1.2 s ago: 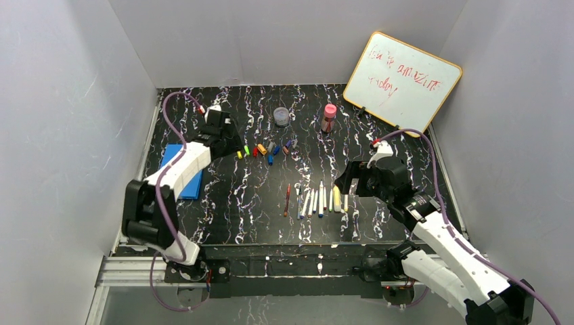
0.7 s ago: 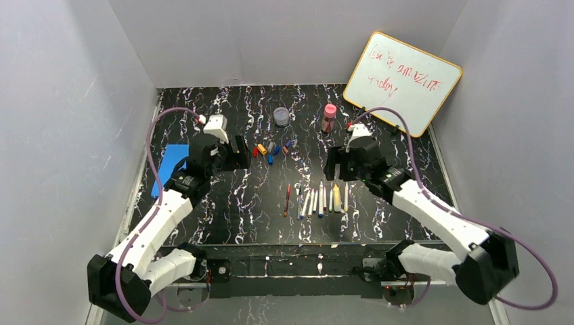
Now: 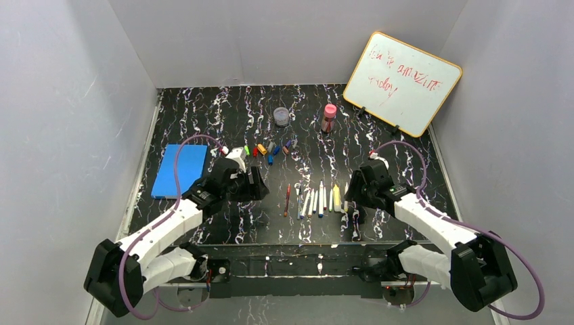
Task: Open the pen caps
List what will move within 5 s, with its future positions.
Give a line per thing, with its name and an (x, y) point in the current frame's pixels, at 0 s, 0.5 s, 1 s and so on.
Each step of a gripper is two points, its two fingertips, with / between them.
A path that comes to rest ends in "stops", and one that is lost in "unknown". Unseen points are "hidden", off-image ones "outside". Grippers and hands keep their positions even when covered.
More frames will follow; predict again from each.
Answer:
white marker with blue end: (305, 205) (305, 205) (305, 205) (304, 205) (296, 204) stops
white marker: (311, 202) (311, 202) (310, 202) (309, 202) (301, 202) stops
short white marker: (316, 201) (316, 201) (314, 201) (312, 200) (305, 200) stops
long white marker with blue end: (321, 199) (321, 199) (319, 199) (316, 199) (308, 198) stops
slim white pen: (325, 198) (325, 198) (323, 198) (320, 198) (312, 198) stops
slim white pen: (331, 200) (331, 200) (328, 199) (323, 198) (314, 197) stops
thick yellow highlighter: (337, 198) (337, 198) (334, 198) (329, 198) (320, 196) stops
white pen with yellow end: (346, 198) (346, 198) (341, 198) (334, 199) (325, 198) stops
robot's left gripper: (251, 192)/(267, 192) (257, 204)/(272, 203) (257, 209)/(271, 208) (257, 209)/(271, 208) (256, 209)/(270, 209) (252, 209)/(267, 208) (245, 189)/(265, 188) (225, 153)/(254, 151) (212, 90)/(246, 87) (204, 95)/(239, 93) (189, 115)/(220, 102)
robot's right gripper: (345, 196)/(359, 201) (344, 196)/(354, 200) (341, 199)/(345, 201) (333, 201)/(336, 202) (323, 198)/(326, 199) (325, 196)/(338, 198) (332, 169)/(354, 171) (322, 140)/(347, 142) (309, 86)/(346, 82) (359, 96)/(388, 103) (380, 97)/(408, 103)

